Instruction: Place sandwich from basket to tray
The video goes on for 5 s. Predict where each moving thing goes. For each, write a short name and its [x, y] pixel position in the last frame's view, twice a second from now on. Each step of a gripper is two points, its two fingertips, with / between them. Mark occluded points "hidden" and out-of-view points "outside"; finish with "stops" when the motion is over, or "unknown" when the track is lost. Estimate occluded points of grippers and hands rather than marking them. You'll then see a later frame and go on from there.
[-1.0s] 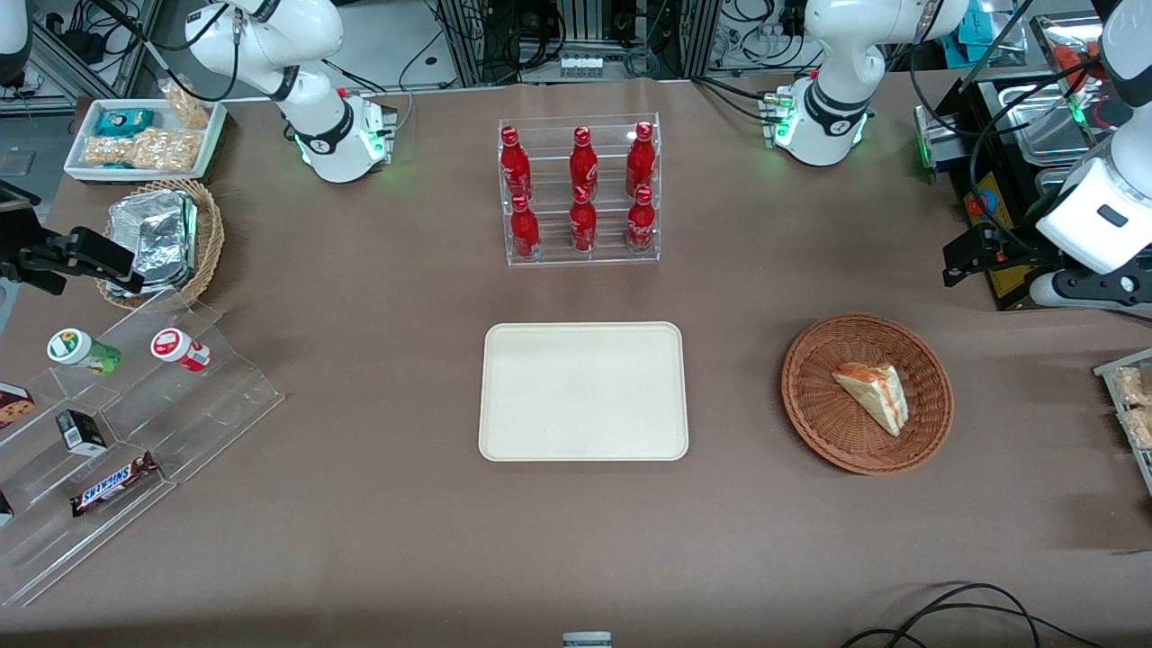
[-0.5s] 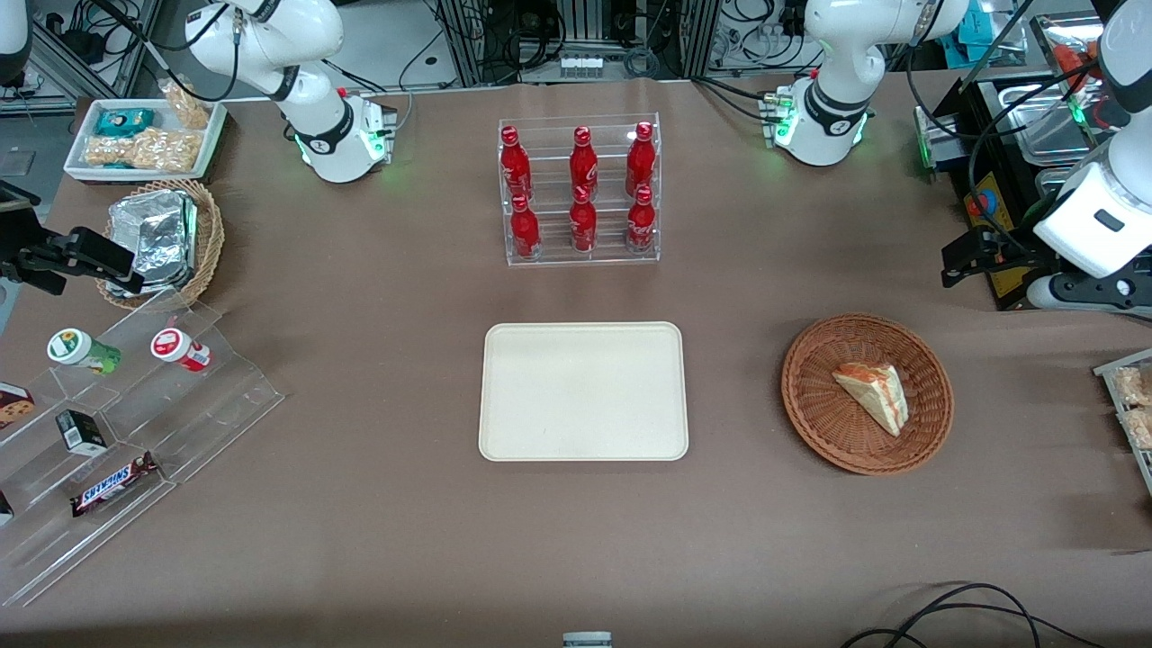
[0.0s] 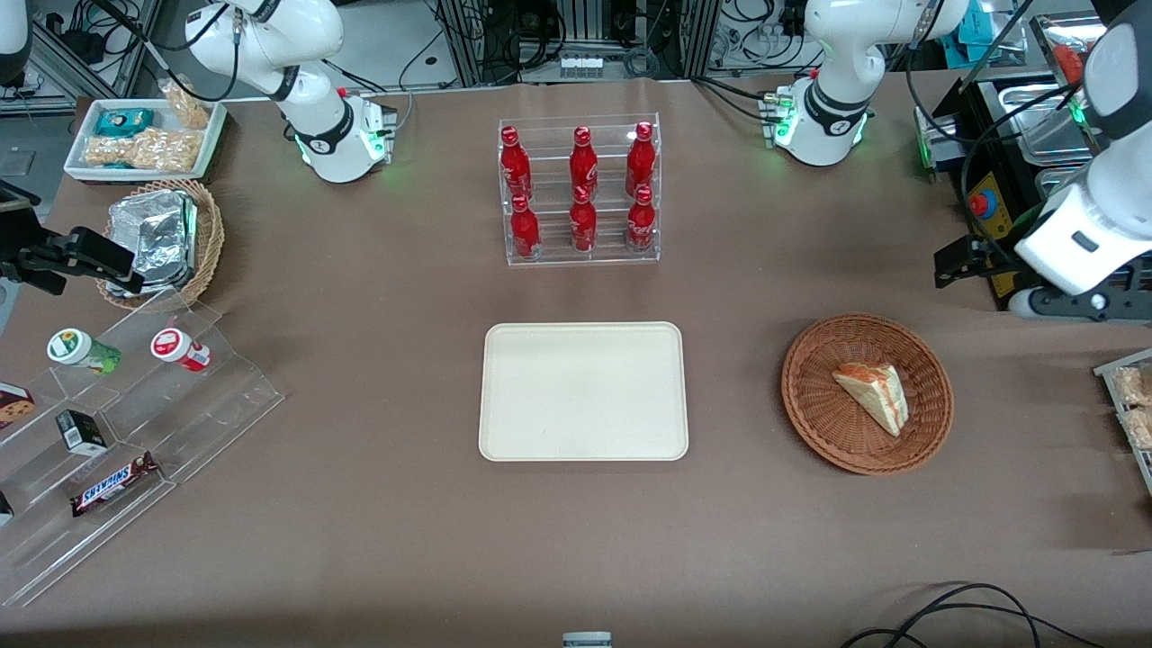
triangular sandwich: [875, 394] [875, 394] [875, 394] [875, 394] [875, 393] [844, 392] [749, 395] [654, 398] [601, 400] [589, 401] [580, 401]
gripper: [939, 281]/[1011, 284] [893, 332]/[953, 334] [880, 370]/[930, 356] [871, 396]/[903, 362] [872, 397]/[882, 378] [875, 388]/[879, 381] [747, 378]/[754, 374] [624, 375]/[632, 373] [591, 377]/[599, 375] [574, 382]/[586, 380] [564, 382]/[614, 370]

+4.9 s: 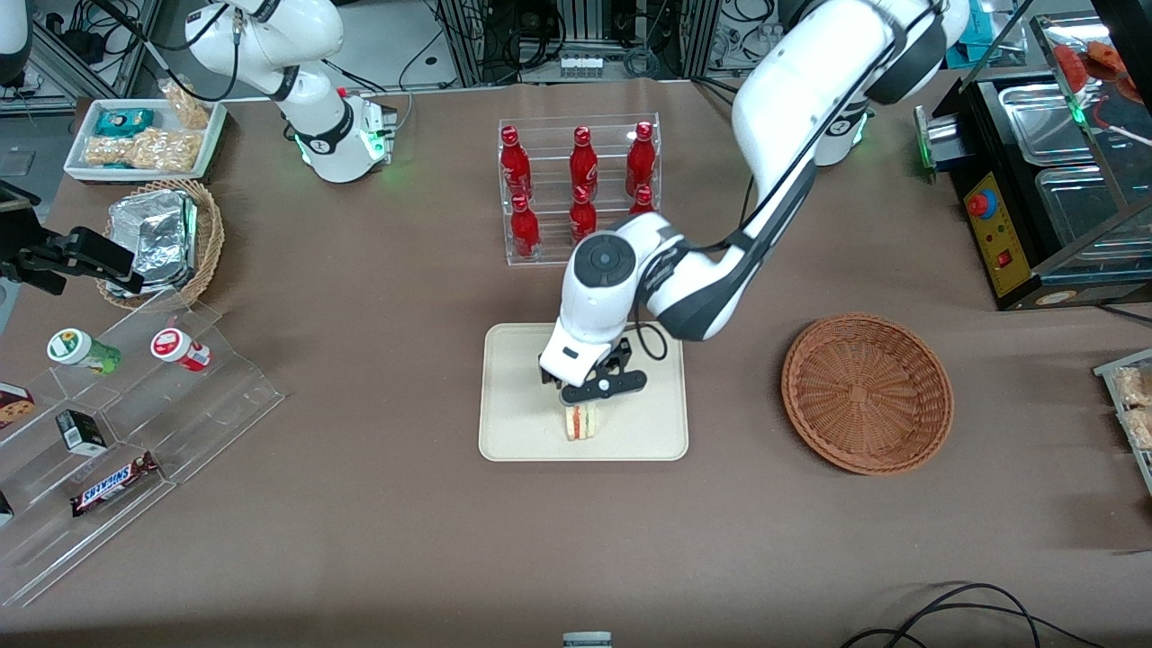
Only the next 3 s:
gripper: [560, 384]/[600, 375] [626, 363]/[682, 344] [725, 362]/[780, 343] [822, 324]/[882, 309] [893, 287]/[958, 278] [937, 280]/[1008, 281] [960, 294]/[1034, 294]

